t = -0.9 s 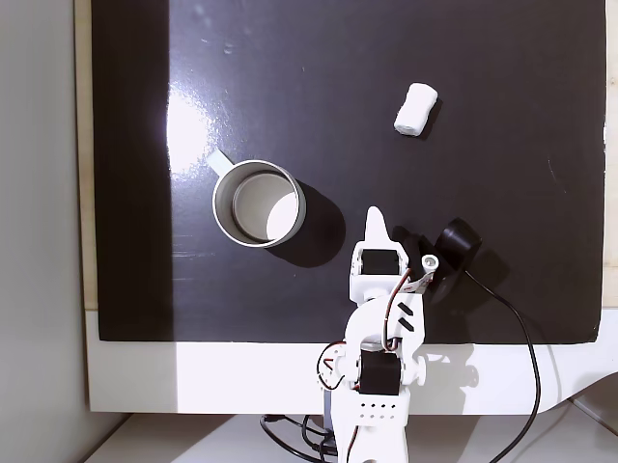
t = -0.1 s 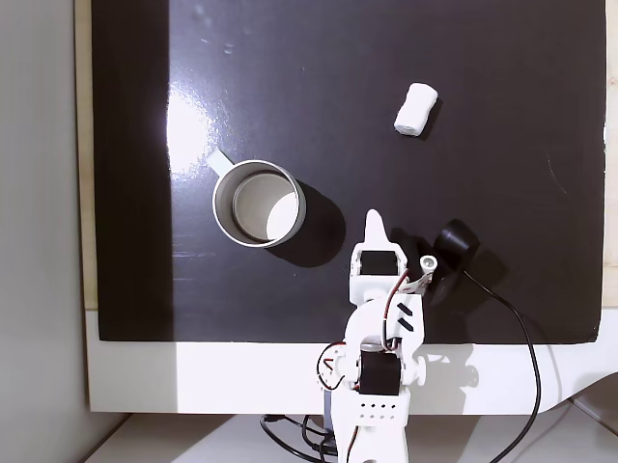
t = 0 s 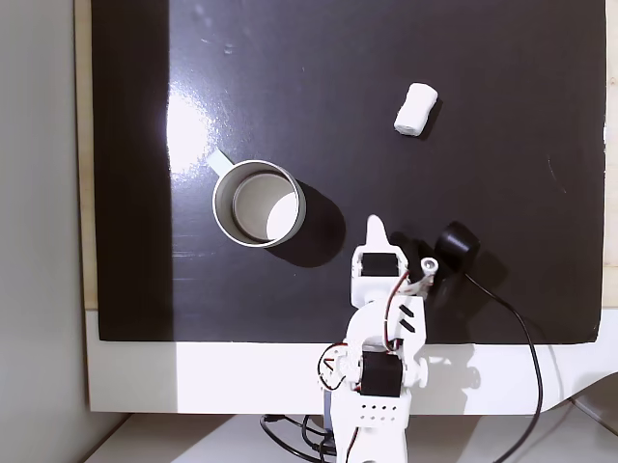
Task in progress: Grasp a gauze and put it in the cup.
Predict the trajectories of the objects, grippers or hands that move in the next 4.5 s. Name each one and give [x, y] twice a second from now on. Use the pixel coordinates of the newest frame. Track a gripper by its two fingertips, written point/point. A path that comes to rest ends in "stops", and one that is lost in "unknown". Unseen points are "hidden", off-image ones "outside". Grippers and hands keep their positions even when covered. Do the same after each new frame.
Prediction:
gripper: [379, 217]/[379, 217] [424, 189]/[424, 183] [460, 154]/[429, 115] [458, 120]/[420, 85] [423, 122]/[390, 95] [423, 121]/[418, 117] [408, 91]/[402, 85] [292, 157]/[284, 154] [276, 203]/[268, 200] [265, 212]/[236, 201]

